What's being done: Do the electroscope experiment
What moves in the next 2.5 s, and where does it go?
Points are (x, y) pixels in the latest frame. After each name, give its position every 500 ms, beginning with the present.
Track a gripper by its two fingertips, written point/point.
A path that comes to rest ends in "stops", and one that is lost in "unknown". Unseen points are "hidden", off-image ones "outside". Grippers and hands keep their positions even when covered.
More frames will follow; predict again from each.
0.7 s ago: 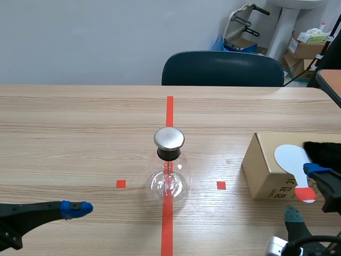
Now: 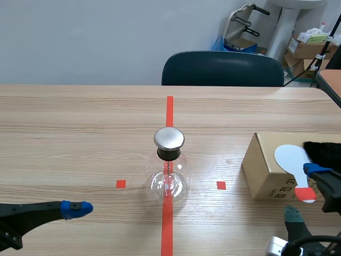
robot's left gripper: (94, 220)/outside (94, 220)/outside (91, 189)/(113, 234) (70, 127)/(97, 157) (21, 110)/(57, 133) (1, 115)/(41, 140)
robot's right gripper: (288, 204)/(310, 167) (288, 204)/(310, 167) (293, 210)/(316, 173) (316, 235)/outside (279, 155)/(337, 108) (243, 132)/(289, 96)

